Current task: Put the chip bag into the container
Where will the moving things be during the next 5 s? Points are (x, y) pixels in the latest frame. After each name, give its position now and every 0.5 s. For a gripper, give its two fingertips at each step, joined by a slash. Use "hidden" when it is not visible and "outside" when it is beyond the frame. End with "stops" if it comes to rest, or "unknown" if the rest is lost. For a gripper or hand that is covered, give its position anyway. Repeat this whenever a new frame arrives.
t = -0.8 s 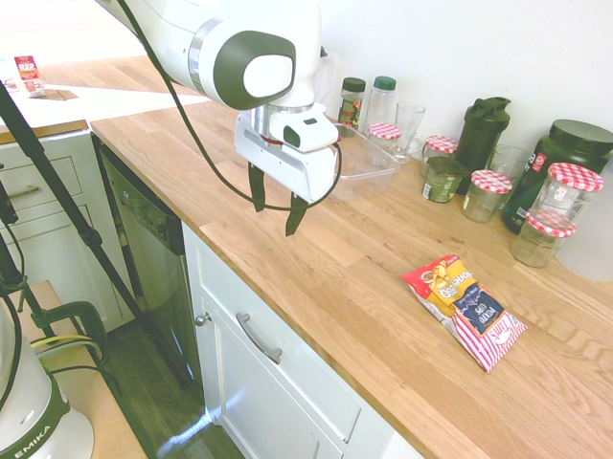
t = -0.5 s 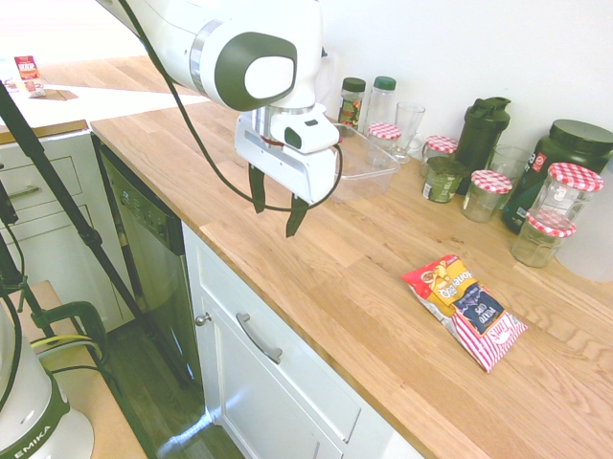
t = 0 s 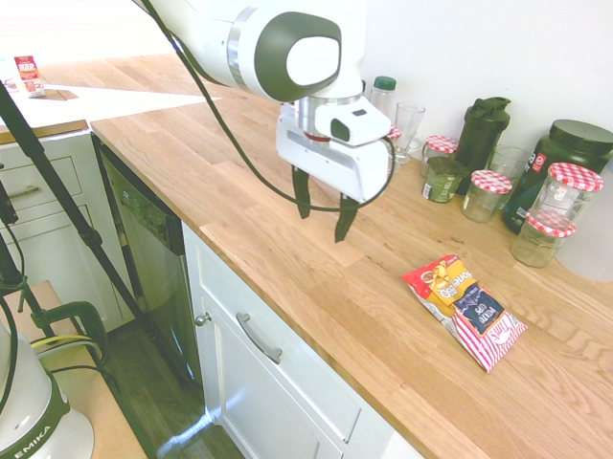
potato chip bag: (466, 311) (466, 311) (466, 311) (466, 311) (465, 313) (458, 300) (430, 239) (401, 177) (371, 132) (342, 111) (330, 126)
gripper: (349, 240)/(316, 218) (426, 261)/(386, 246) (439, 282)/(399, 271) (448, 288)/(406, 278) (442, 286)/(414, 281) (428, 281)/(415, 279) (428, 260)/(428, 260) (412, 155)/(412, 155) (365, 76)/(365, 76) (336, 75)/(336, 75) (331, 94)/(331, 94)

